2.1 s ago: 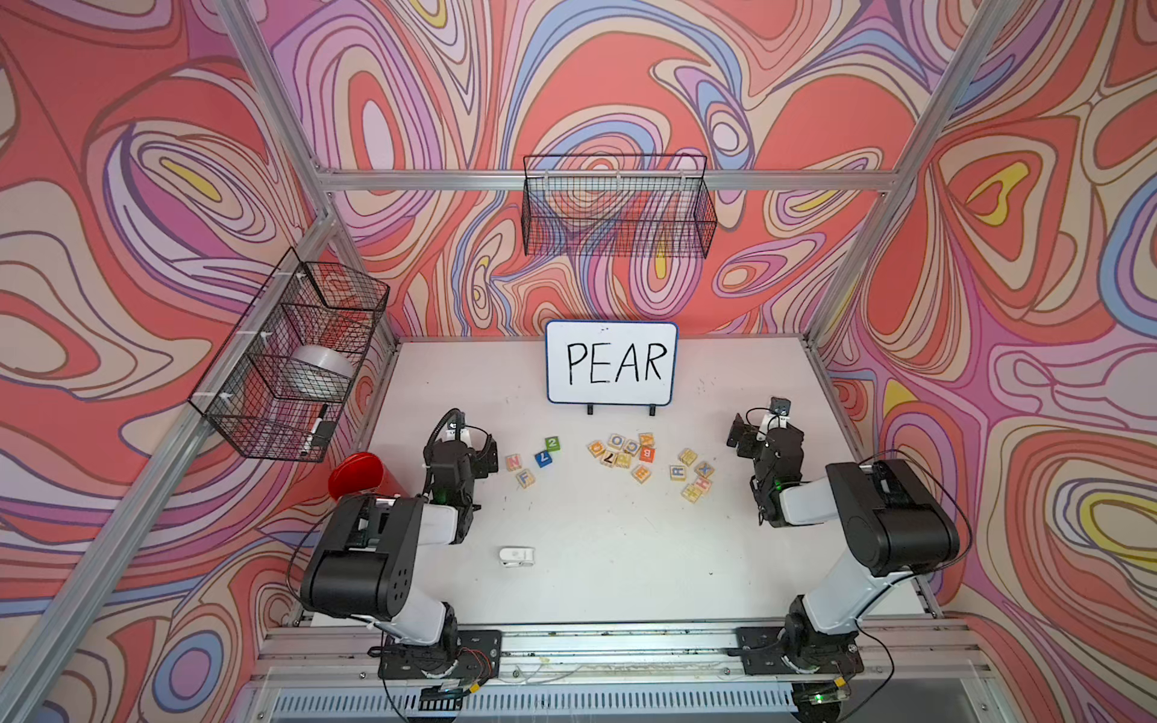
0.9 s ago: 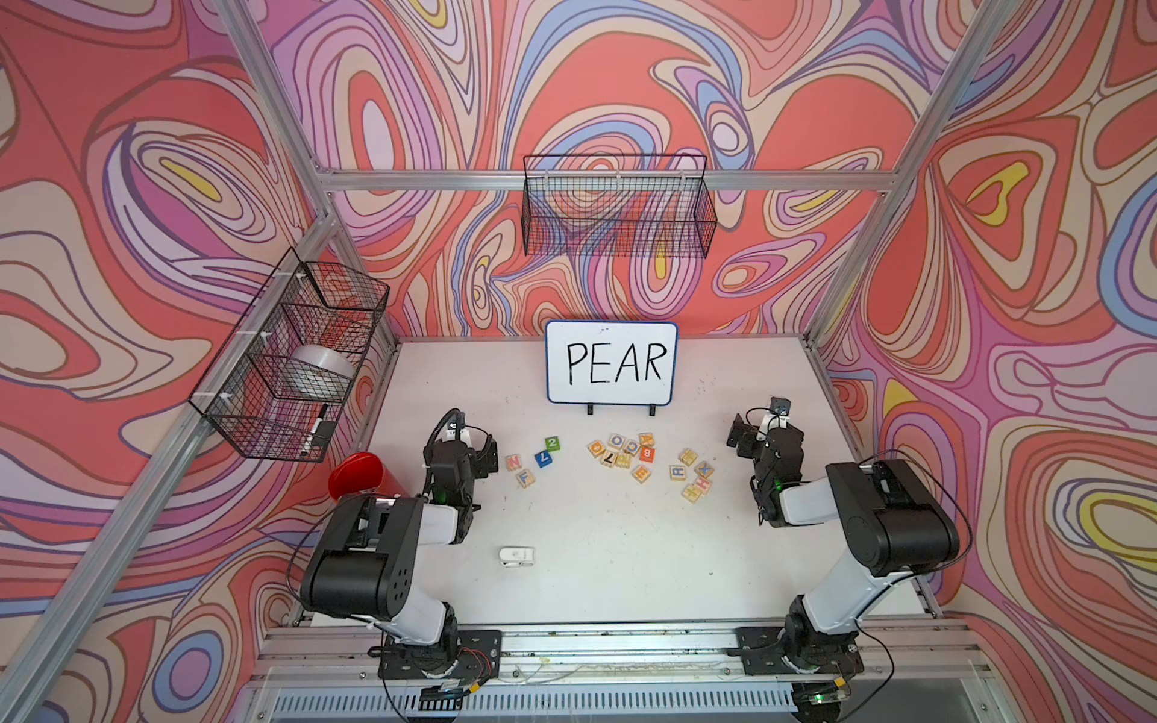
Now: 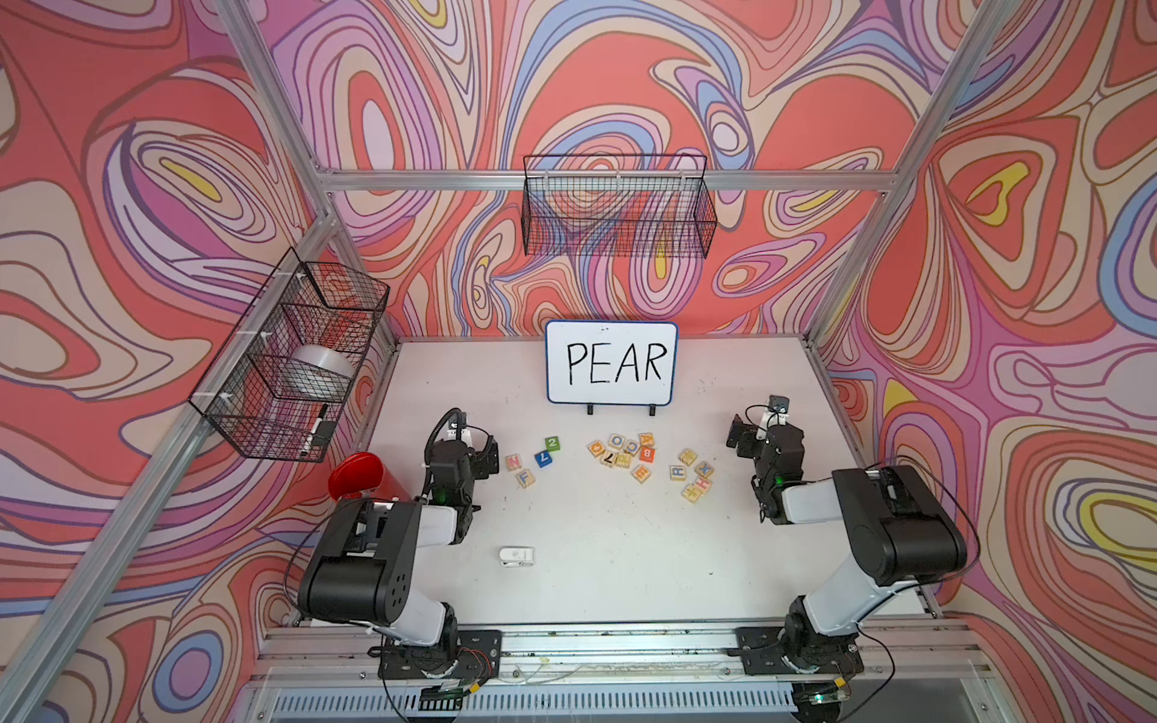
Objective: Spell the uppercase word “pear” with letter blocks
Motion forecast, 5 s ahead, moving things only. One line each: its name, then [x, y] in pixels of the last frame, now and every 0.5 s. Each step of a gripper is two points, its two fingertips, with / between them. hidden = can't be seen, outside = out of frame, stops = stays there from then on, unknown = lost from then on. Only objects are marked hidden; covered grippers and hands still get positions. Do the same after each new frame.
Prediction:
robot's left gripper: [446, 440]/[490, 439] [466, 394]/[510, 387] [558, 439]/[596, 431] [571, 439]/[607, 434] [576, 414]/[616, 417] [566, 416]/[608, 423] [545, 426]/[589, 432] [536, 438]/[581, 444] [526, 448]/[572, 454] [548, 456]/[592, 466] [557, 457]/[602, 472]
robot's right gripper: [736, 416]/[779, 422] [716, 367]/[755, 378] [635, 406]/[664, 423] [630, 407]/[656, 428] [652, 413]/[683, 437] [710, 413]/[749, 441] [732, 428]/[774, 458] [735, 443]/[778, 473] [723, 435]/[766, 462] [714, 402]/[757, 425] [690, 403]/[729, 426]

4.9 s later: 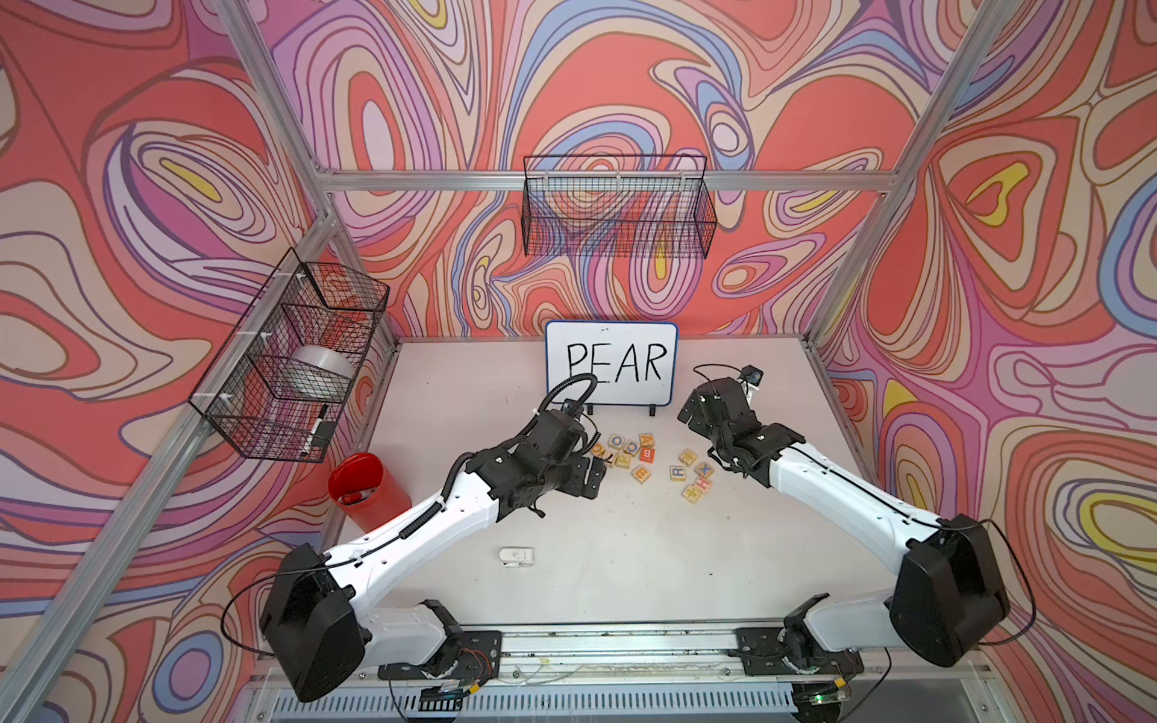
robot's left gripper: [557, 456]/[601, 470] [566, 456]/[607, 475] [580, 445]/[622, 461] [571, 442]/[615, 456] [541, 440]/[587, 451] [503, 455]/[550, 452] stops
robot's right gripper: [692, 400]/[732, 422] [690, 429]/[726, 455] [707, 423]/[749, 445] [695, 453]/[732, 475] [666, 452]/[698, 463] [629, 453]/[660, 460] [619, 454]/[642, 458] [616, 461]/[634, 461] [613, 463]/[628, 463] [594, 475]/[609, 475] [594, 458]/[616, 455]

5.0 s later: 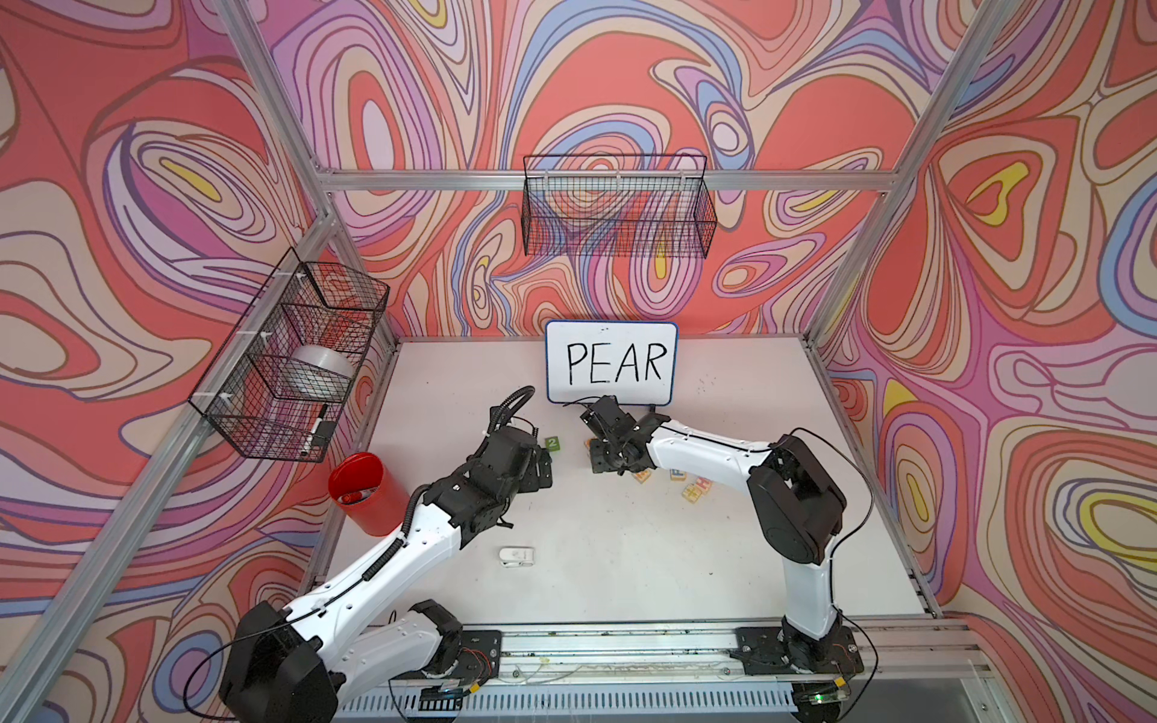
robot's left gripper: [496, 460]/[544, 456] [494, 459]/[542, 455] [494, 458]/[542, 454] [492, 459]/[541, 456] [475, 469]/[525, 464] [462, 476]/[513, 467] [468, 478]/[518, 469] [488, 464]/[536, 459] stops
robot's right gripper: [595, 459]/[617, 457] [595, 463]/[618, 458] [602, 466]/[615, 463] [587, 492]/[600, 491] [585, 504]/[597, 503] [581, 504]/[604, 503] [604, 471]/[637, 478] [634, 470]/[660, 485] [631, 472]/[654, 486] [634, 472]/[647, 480] [622, 489]/[636, 491]

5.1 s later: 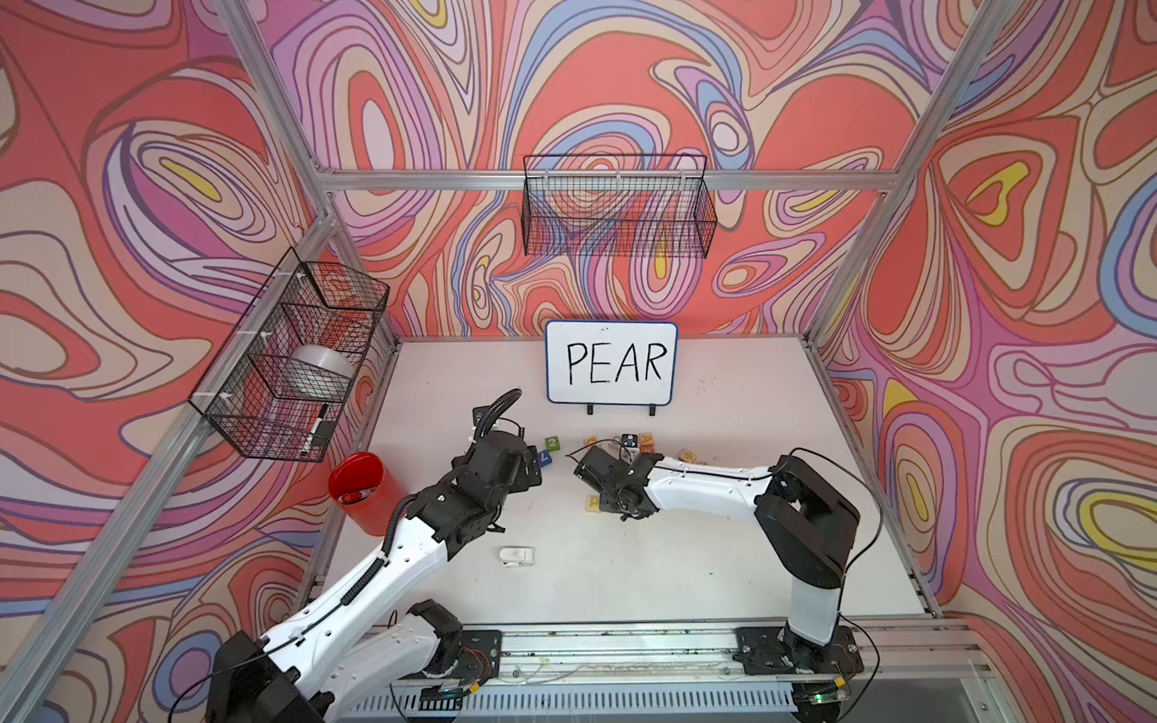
robot's left gripper: [482, 458]/[530, 451] [474, 463]/[524, 454] [470, 465]/[519, 455] [469, 466]/[519, 456] [468, 466]/[518, 456] [468, 466]/[518, 456] [478, 465]/[527, 457] [500, 458]/[548, 455] stops
robot's right gripper: [618, 495]/[631, 496] [605, 505]/[619, 506] [600, 508]/[615, 508] [596, 506]/[612, 505] [597, 506]/[614, 506] [592, 495]/[614, 496] [636, 464]/[661, 471] [674, 455]/[701, 468] [650, 448]/[677, 457] [638, 437]/[662, 440] [639, 436]/[660, 437]

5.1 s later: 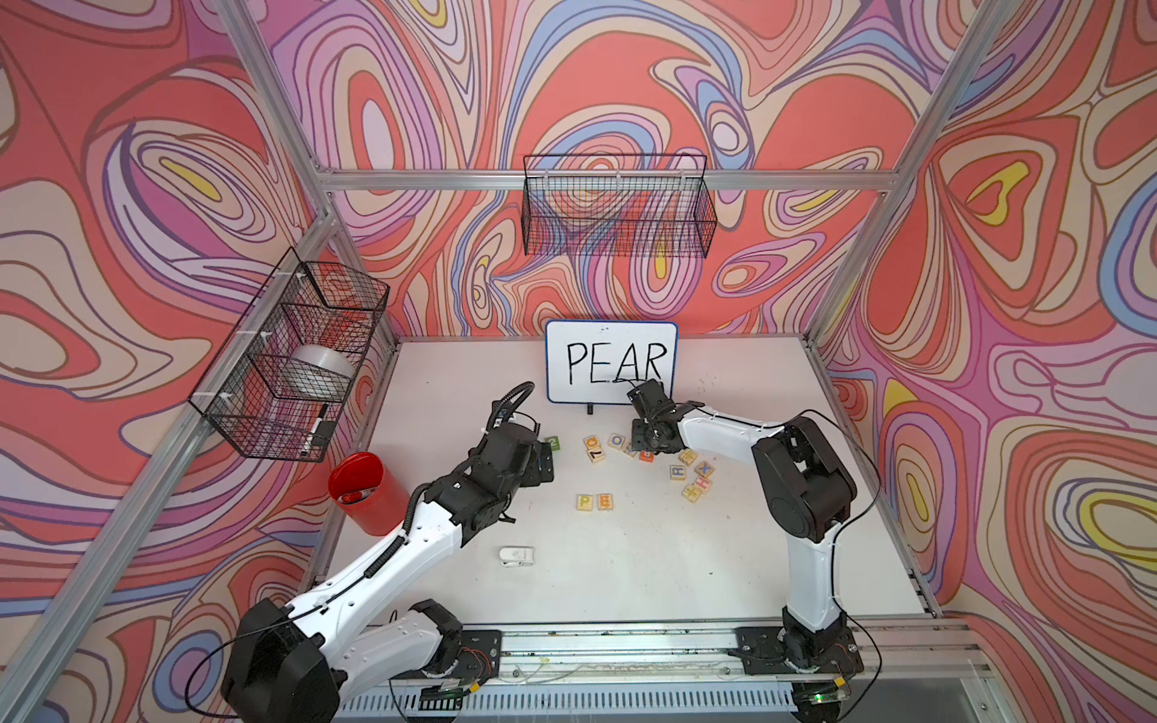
robot's right gripper: [638, 438]/[659, 439] [643, 438]/[654, 439] [644, 431]/[657, 429] [630, 488]/[642, 484] [621, 504]/[633, 499] [615, 506]/[632, 499] [623, 515]/[643, 510] [631, 513]/[651, 510] [624, 504]/[648, 504] stops

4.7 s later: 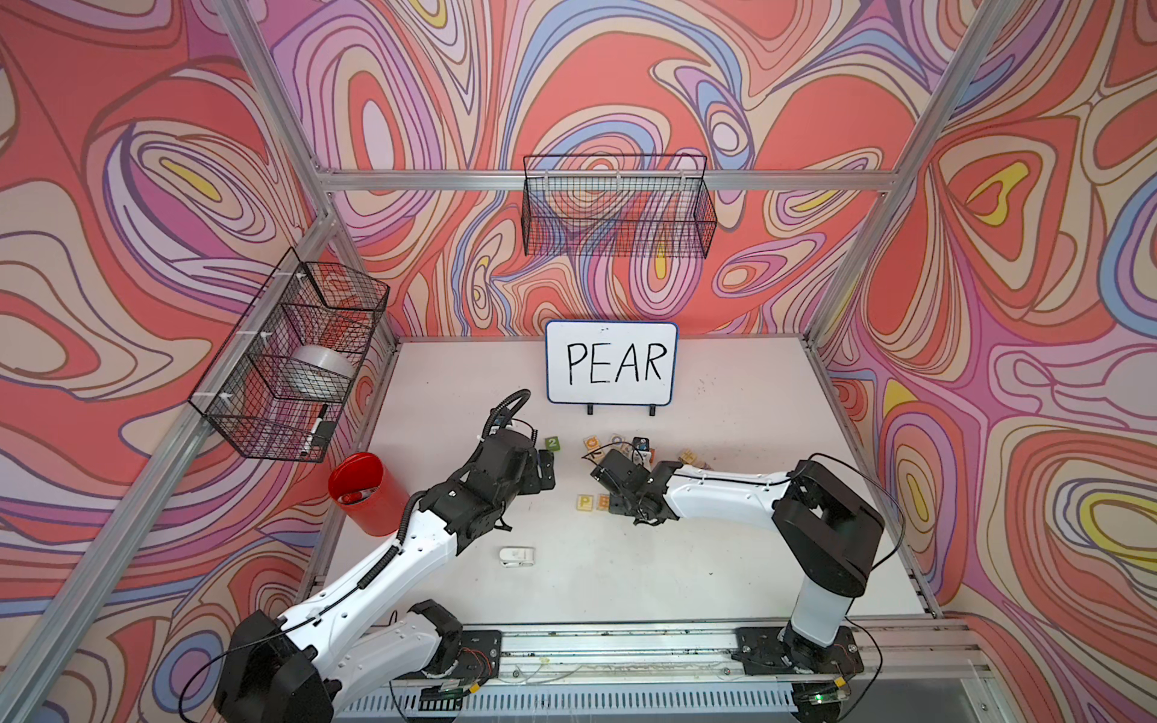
robot's right gripper: [617, 496]/[640, 499] [622, 500]/[637, 501] [620, 504]/[633, 505] [616, 502]/[629, 504] [612, 501]/[625, 502] [611, 502]/[624, 502] [608, 502]/[621, 502] [607, 502]/[622, 502] [608, 499]/[626, 500] [620, 487]/[642, 490] [659, 464]/[681, 470]

